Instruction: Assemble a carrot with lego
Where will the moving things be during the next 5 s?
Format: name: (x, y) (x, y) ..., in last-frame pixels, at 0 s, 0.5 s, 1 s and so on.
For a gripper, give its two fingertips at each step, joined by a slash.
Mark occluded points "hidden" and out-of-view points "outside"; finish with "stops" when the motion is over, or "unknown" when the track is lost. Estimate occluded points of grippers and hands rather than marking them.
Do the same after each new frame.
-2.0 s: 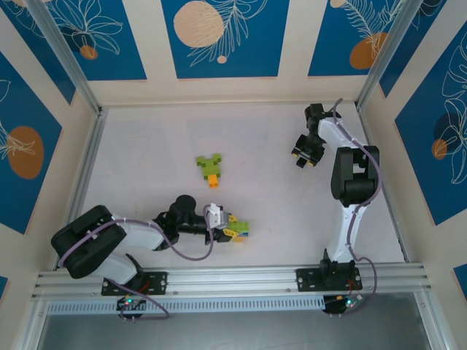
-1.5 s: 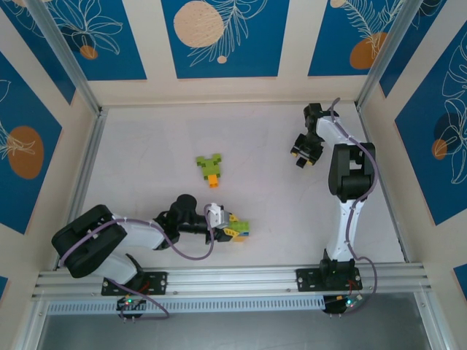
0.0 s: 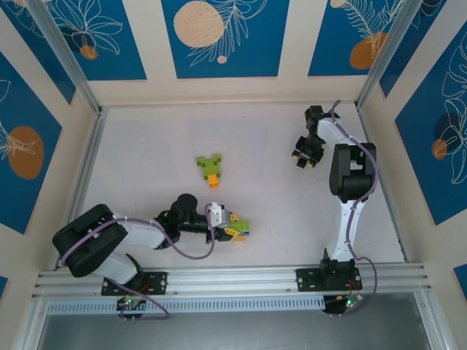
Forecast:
small black lego brick: (301, 163) (302, 163) (297, 169) (283, 184) (265, 211) (253, 220) (253, 224) stops
robot's left gripper: (238, 223)/(239, 231) (238, 222)/(239, 231) (238, 222)/(239, 231) (239, 222)/(239, 230) (239, 222)/(239, 230) (239, 222)/(239, 230) (239, 222)/(239, 230) (239, 222)/(239, 230) (239, 222)/(239, 230) (238, 219)/(239, 234) (235, 215)/(238, 241)
robot's right gripper: (298, 159)/(308, 164) (298, 160)/(308, 165) (299, 161)/(306, 164) (289, 169)/(296, 171) (262, 207)/(270, 208) (250, 217)/(258, 217) (248, 221)/(256, 221) (248, 223)/(255, 224) (247, 224)/(256, 224) (243, 218)/(261, 218) (255, 234)/(272, 234)

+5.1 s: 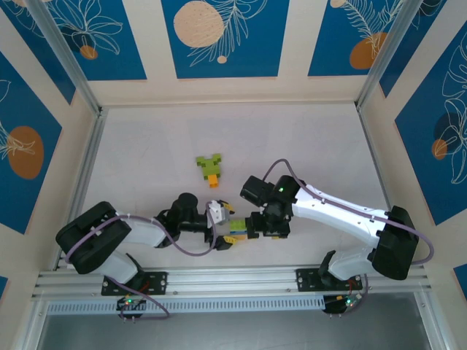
small black lego brick: (250, 224) (246, 218) (242, 214) (242, 214) (241, 216) (238, 218) (239, 220) (239, 221) (242, 217) (237, 212) (236, 211)
green and blue lego section: (240, 225) (244, 225) (247, 225) (247, 225) (247, 226) (248, 224) (250, 224) (250, 224) (252, 221) (247, 216) (246, 214)
orange and blue lego section: (240, 234) (245, 233) (248, 232) (248, 232) (248, 232) (247, 233) (249, 233) (249, 233) (251, 232) (247, 225) (246, 224)
robot's left gripper: (234, 213)/(237, 238) (233, 212)/(236, 237) (234, 212)/(236, 237) (235, 212)/(237, 237) (237, 210)/(240, 235) (243, 206)/(246, 230) (246, 206)/(247, 230) (251, 220)/(250, 232) (253, 220)/(252, 228) (247, 211)/(246, 219) (246, 211)/(246, 220)
robot's right gripper: (255, 237)/(273, 236) (258, 230)/(275, 231) (264, 222)/(281, 223) (254, 206)/(270, 207) (246, 207)/(261, 206) (241, 204)/(255, 203) (250, 192)/(265, 192) (304, 212)/(318, 219) (320, 208)/(331, 220) (332, 209)/(341, 222) (346, 203)/(354, 217)

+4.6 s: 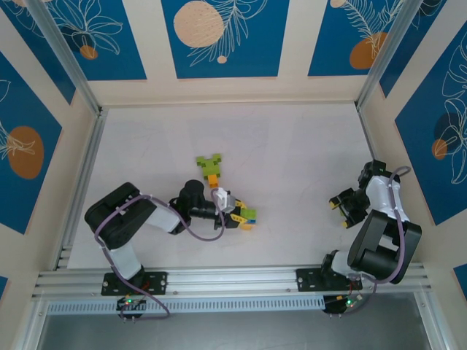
small green lego brick: (345, 210) (345, 209) (344, 208) (343, 208) (342, 207) (314, 203) (286, 200) (263, 198) (260, 206) (258, 210) (258, 211)
robot's right gripper: (334, 209)/(343, 222) (346, 203)/(354, 216) (342, 204)/(350, 217) (341, 203)/(347, 212) (341, 203)/(346, 212) (332, 200)/(337, 206) (283, 187)/(290, 190) (258, 197)/(266, 200) (254, 203)/(261, 205) (255, 210)/(262, 212) (255, 212)/(262, 213)

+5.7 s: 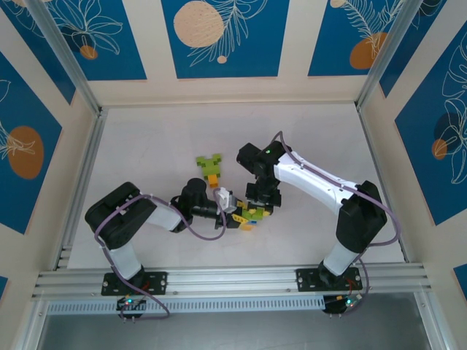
small green lego brick: (258, 214) (258, 213) (258, 213) hidden (271, 166) (269, 165) (267, 163) (265, 162) (259, 160) (252, 157) (259, 167)
green and blue lego section: (247, 214) (248, 214) (249, 214) (256, 201) (261, 179) (261, 169) (259, 167) (257, 166) (251, 164) (244, 162) (251, 171)
orange and blue lego section: (247, 224) (248, 224) (248, 224) (255, 214) (257, 199) (255, 193) stops
robot's left gripper: (248, 212)/(248, 221) (249, 212)/(248, 221) (249, 212)/(248, 221) (258, 203)/(258, 208) (266, 167)/(268, 169) (265, 165)/(267, 165) (260, 169)/(262, 169) (255, 169)/(258, 169) (247, 162)/(250, 162) (244, 165)/(247, 164) (249, 171)/(253, 170)
robot's right gripper: (256, 213)/(263, 214) (255, 214)/(263, 215) (247, 195)/(265, 197) (263, 195)/(280, 198) (275, 196)/(291, 200) (286, 197)/(301, 203) (288, 196)/(304, 201) (294, 208)/(311, 213) (288, 205)/(306, 208) (285, 202)/(302, 205) (283, 202)/(300, 205)

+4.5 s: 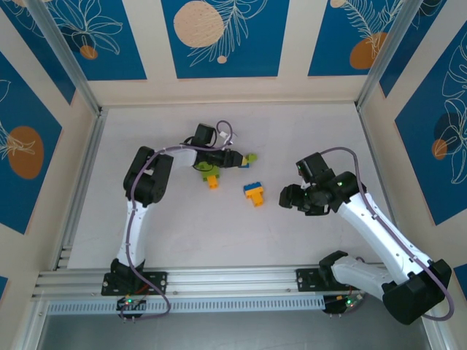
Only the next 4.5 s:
small green lego brick: (252, 157) (259, 167) (264, 174) (262, 174) stops
green and blue lego section: (244, 162) (251, 171) (255, 178) (254, 178) stops
robot's left gripper: (244, 165)/(247, 164) (249, 171)/(253, 170) (249, 179)/(256, 178) (247, 178)/(258, 176) (234, 167)/(249, 166) (196, 132)/(218, 141) (134, 173)/(160, 174) (138, 171)/(162, 172) (141, 169)/(165, 171) (141, 169)/(165, 171)
robot's right gripper: (285, 202)/(302, 205) (283, 202)/(300, 205) (280, 203)/(298, 207) (279, 204)/(296, 207) (274, 205)/(292, 207) (275, 180)/(297, 181) (311, 177)/(331, 182) (303, 165)/(323, 167) (300, 162)/(324, 163) (296, 164)/(319, 164)

